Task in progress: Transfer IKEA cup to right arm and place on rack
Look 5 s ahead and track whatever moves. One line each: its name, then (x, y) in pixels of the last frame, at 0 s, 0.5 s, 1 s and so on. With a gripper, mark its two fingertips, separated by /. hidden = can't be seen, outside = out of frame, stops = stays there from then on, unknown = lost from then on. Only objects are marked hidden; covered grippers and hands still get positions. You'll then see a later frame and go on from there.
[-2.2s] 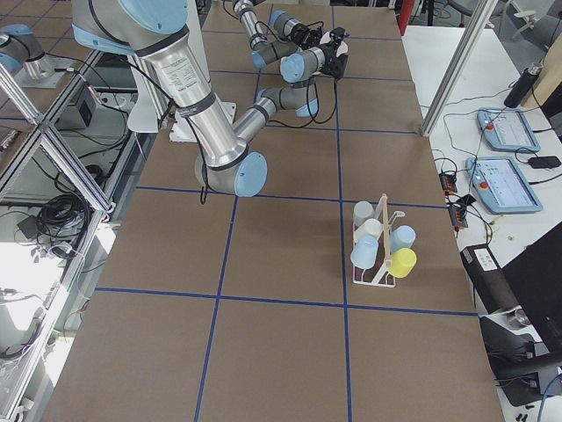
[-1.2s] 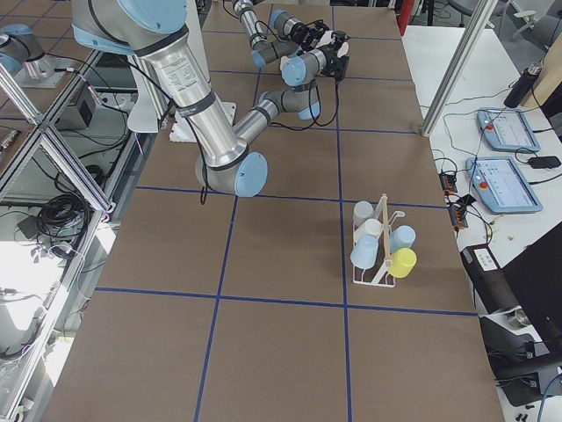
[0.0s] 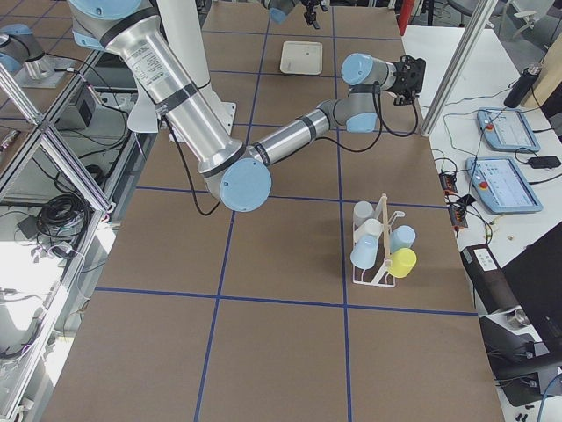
pale pink cup: (405, 88) (418, 129) (424, 162) (423, 179) (418, 190) (413, 197) (408, 203) (404, 206) (402, 208) (400, 210) (398, 212)
robot's left gripper: (318, 28)/(325, 11) (323, 15)/(326, 8) (327, 6)/(327, 8) (323, 0)/(318, 8) stops
robot's right gripper: (420, 75)/(417, 95) (439, 116)/(441, 133) (443, 153)/(448, 168) (441, 170)/(447, 184) (430, 181)/(435, 196) (421, 189)/(427, 204) (424, 191)/(429, 206) (419, 194)/(423, 209) (414, 201)/(418, 216) (411, 200)/(416, 215) (408, 196)/(414, 216)

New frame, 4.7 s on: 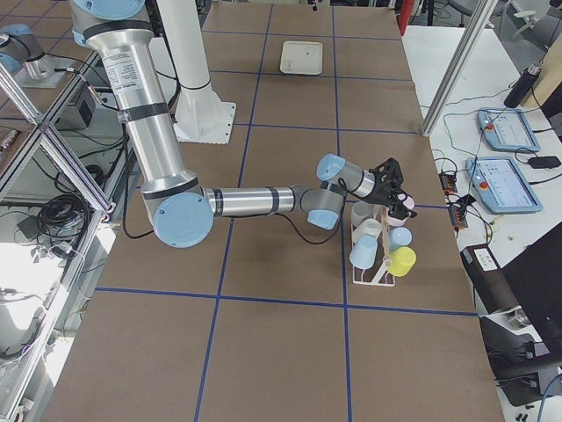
robot's left gripper: (320, 1)/(315, 10) (320, 1)/(315, 10) (321, 1)/(316, 9) outside/(317, 6) outside/(316, 0) outside outside/(306, 1) outside/(303, 3) outside/(305, 2) outside outside
robot's right gripper: (410, 200)/(415, 215) (407, 192)/(414, 213) (415, 186)/(423, 209) (399, 196)/(408, 223) (366, 219)/(377, 245) (346, 242)/(359, 268) (328, 260)/(339, 288) (331, 254)/(337, 284) stops

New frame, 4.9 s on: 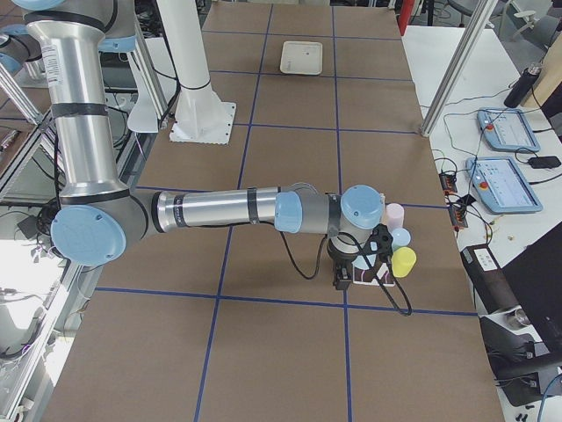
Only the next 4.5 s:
robot's right gripper: (332, 252)/(336, 283) (332, 252)/(335, 283) (327, 259)/(329, 290) (322, 265)/(323, 297) stops

